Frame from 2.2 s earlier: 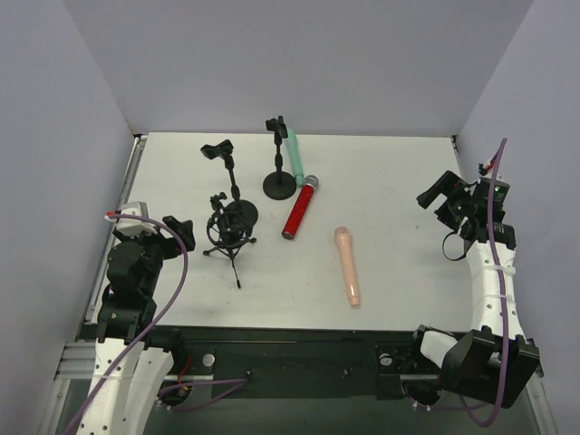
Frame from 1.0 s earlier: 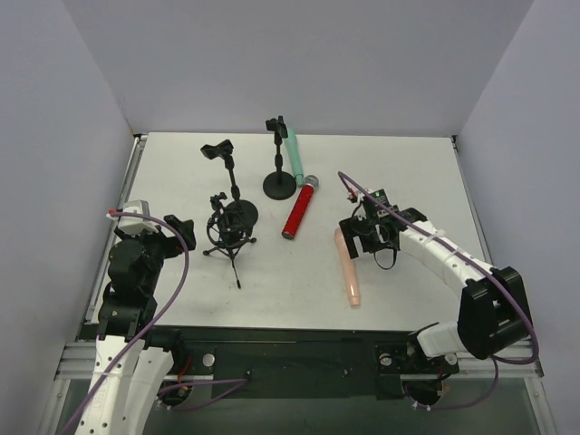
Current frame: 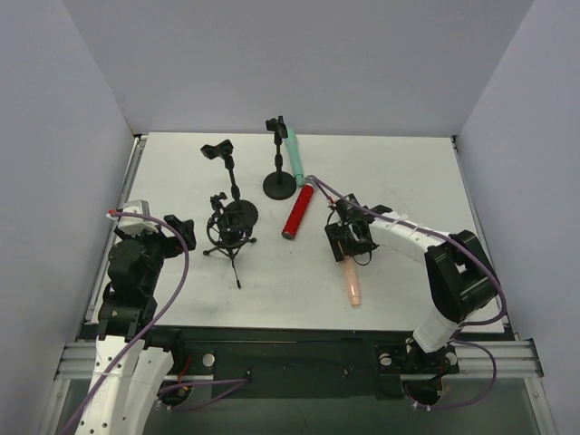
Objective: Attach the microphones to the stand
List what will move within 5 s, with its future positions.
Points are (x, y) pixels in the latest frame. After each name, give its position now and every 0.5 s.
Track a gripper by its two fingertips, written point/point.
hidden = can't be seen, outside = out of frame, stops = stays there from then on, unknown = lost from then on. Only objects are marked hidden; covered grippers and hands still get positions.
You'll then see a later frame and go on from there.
pink microphone: (347, 266) (349, 262) (356, 234) (361, 207) (351, 198) (354, 204) (347, 208) (345, 209) (335, 205) (291, 190) (236, 180)
robot's left gripper: (159, 226)/(190, 220) (159, 225)/(190, 220) (155, 223)/(186, 218) (185, 165)/(208, 167) (309, 173)/(328, 176) (321, 178)/(337, 182) (327, 174)/(338, 178) (344, 175)/(351, 177) (341, 173)/(348, 174) (303, 161)/(313, 166) (206, 144)/(225, 153)
robot's right gripper: (340, 259)/(359, 253) (342, 261)/(352, 257) (348, 250)/(357, 248) (348, 202)/(355, 196) (338, 201)/(341, 191) (346, 198)/(349, 190) (337, 202)/(340, 196) (332, 205)/(336, 200) (331, 203)/(335, 197) (336, 216)/(344, 200) (346, 246)/(360, 227)

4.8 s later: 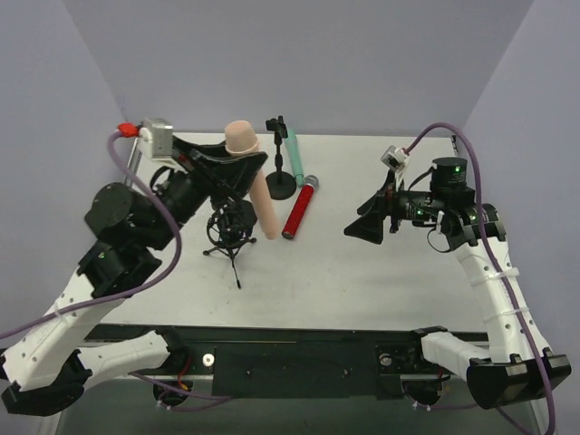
pink microphone: (253, 179) (217, 181) (228, 190) (227, 215) (229, 224) (231, 234) stops
robot's left gripper: (249, 144)/(264, 152) (213, 147)/(234, 155) (224, 156)/(245, 165) (222, 189)/(241, 198) (217, 193)/(242, 202) (188, 188)/(218, 198) (169, 210)/(199, 222) (170, 234)/(200, 241) (180, 241)/(211, 248) (175, 241)/(206, 246) (172, 241)/(204, 246)
robot's right gripper: (345, 230)/(356, 211) (347, 248)/(360, 228) (348, 247)/(362, 228) (349, 248)/(363, 230) (350, 251)/(363, 232) (351, 255)/(364, 236) (353, 257)/(364, 238) (347, 268)/(353, 244) (307, 248)/(302, 221) (255, 212)/(265, 195) (236, 207)/(243, 195)

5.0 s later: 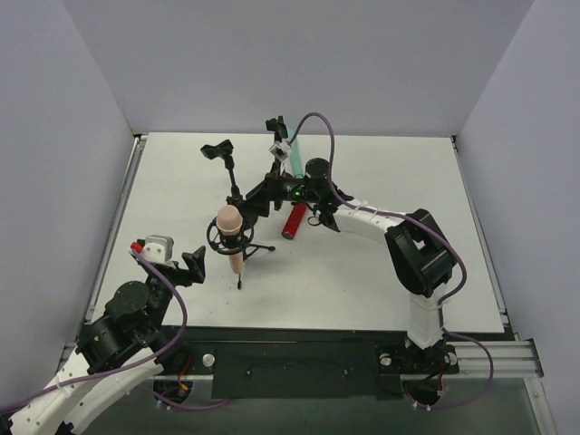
pink microphone: (232, 238) (232, 238) (232, 238) (232, 236) (235, 229) (283, 201) (331, 172) (389, 141) (406, 124) (409, 126) (412, 131)
black tripod stand with ring mount: (237, 241) (237, 241) (237, 241) (237, 240) (238, 236) (290, 217) (344, 198) (402, 177) (416, 159) stops
robot's left gripper: (172, 241)/(203, 246) (172, 241)/(203, 246) (171, 241)/(203, 246) (171, 241)/(202, 245) (171, 241)/(202, 245) (170, 241)/(201, 245) (173, 241)/(203, 246) (183, 237)/(212, 245) (187, 236)/(216, 245) stops
robot's right gripper: (239, 206)/(247, 195) (250, 230)/(254, 211) (234, 221)/(236, 206) (228, 222)/(232, 208) (228, 217)/(229, 213) (230, 212)/(230, 211) (290, 179)/(292, 177) (409, 154)/(413, 153) (428, 138)/(432, 137) (428, 140)/(432, 139) (423, 144)/(436, 143)

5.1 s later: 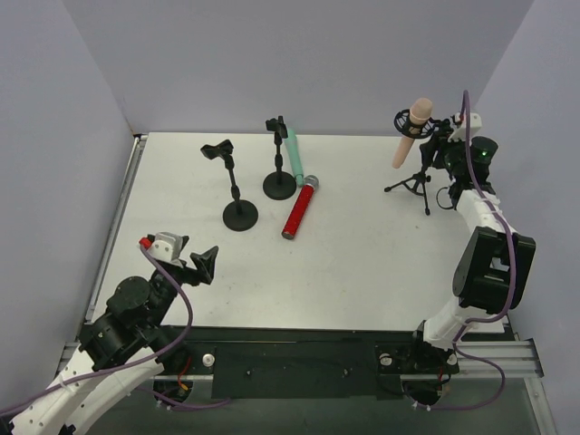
black round-base microphone stand: (232, 187) (232, 187) (232, 187) (232, 187) (232, 187) (240, 192) (269, 214) (317, 235) (329, 234) stops
robot's left gripper: (187, 236)/(217, 246) (193, 238)/(221, 246) (211, 221)/(238, 218) (214, 196)/(234, 194) (229, 179)/(244, 183) (239, 174)/(242, 175) (278, 201)/(280, 204) (334, 220)/(336, 223) (339, 215)/(349, 225) (314, 218)/(333, 237) (263, 226)/(284, 232)
robot's right gripper: (423, 146)/(439, 145) (432, 161)/(458, 160) (395, 221)/(415, 214) (387, 241)/(404, 232) (386, 249)/(402, 238) (386, 253)/(401, 241) (387, 258)/(400, 245) (388, 260)/(400, 246) (389, 262)/(400, 248) stops

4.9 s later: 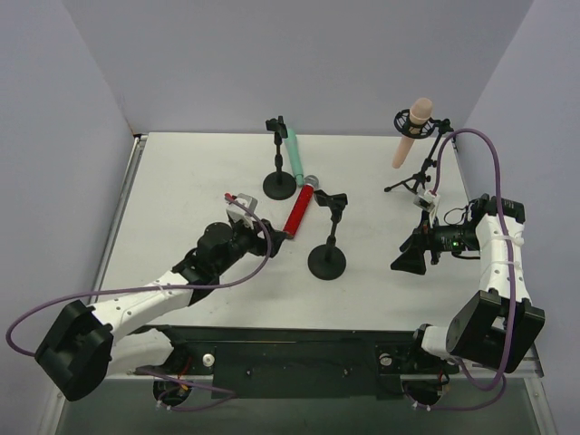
red glitter microphone: (300, 208) (300, 208) (300, 208) (300, 208) (297, 210) (277, 220) (259, 206) (276, 188) (282, 182) (250, 186) (246, 191)
mint green microphone: (295, 157) (295, 157) (295, 157) (295, 157) (297, 155) (301, 154) (306, 154) (313, 155) (323, 155) (331, 157) (339, 159)
robot's left gripper: (265, 225)/(286, 233) (271, 221)/(289, 222) (281, 229)/(298, 231) (284, 229)/(300, 233) (285, 231)/(297, 234) (260, 250)/(273, 253) (243, 243)/(254, 247) (279, 222)/(289, 230) (264, 206)/(275, 217) (230, 218)/(243, 229) (227, 218)/(241, 228)
robot's right gripper: (391, 265)/(399, 249) (392, 265)/(400, 249) (392, 265)/(400, 249) (392, 265)/(400, 248) (394, 264)/(401, 245) (395, 262)/(402, 242) (386, 275)/(393, 247) (375, 242)/(382, 209) (365, 246)/(380, 221) (340, 237)/(355, 214) (325, 232)/(340, 214)

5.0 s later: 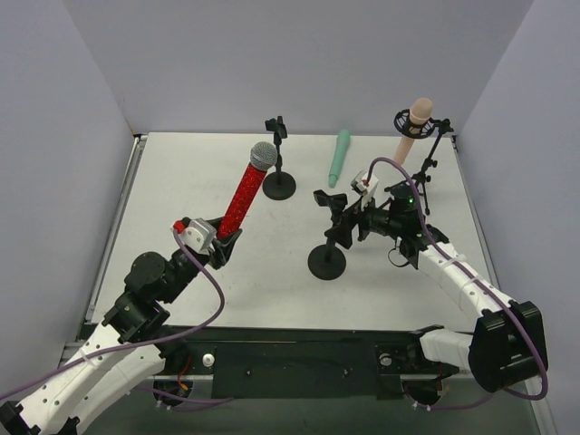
black round-base microphone stand: (328, 237) (329, 235) (337, 253) (344, 256) stops
red glitter microphone: (246, 191) (245, 190) (248, 191) (251, 192) (256, 195) (277, 202) (279, 204) (277, 204) (275, 205) (272, 205) (270, 205)
mint green microphone: (339, 159) (349, 160) (358, 163) (367, 166) (374, 170) (380, 173) (385, 175) stops
robot's left gripper: (227, 218)/(241, 228) (225, 217)/(239, 226) (228, 218)/(242, 227) (229, 218)/(242, 228) (233, 220)/(246, 231) (259, 229)/(270, 240) (263, 232)/(273, 244) (262, 233)/(272, 245) (260, 233)/(270, 244) stops
robot's right gripper: (325, 232)/(340, 215) (323, 229)/(327, 223) (329, 251)/(329, 247) (340, 258)/(338, 245) (354, 259)/(355, 231) (375, 249)/(386, 217) (369, 254)/(375, 218) (366, 236)/(379, 203) (369, 174)/(397, 163) (356, 165)/(358, 137) (377, 191)/(384, 159)

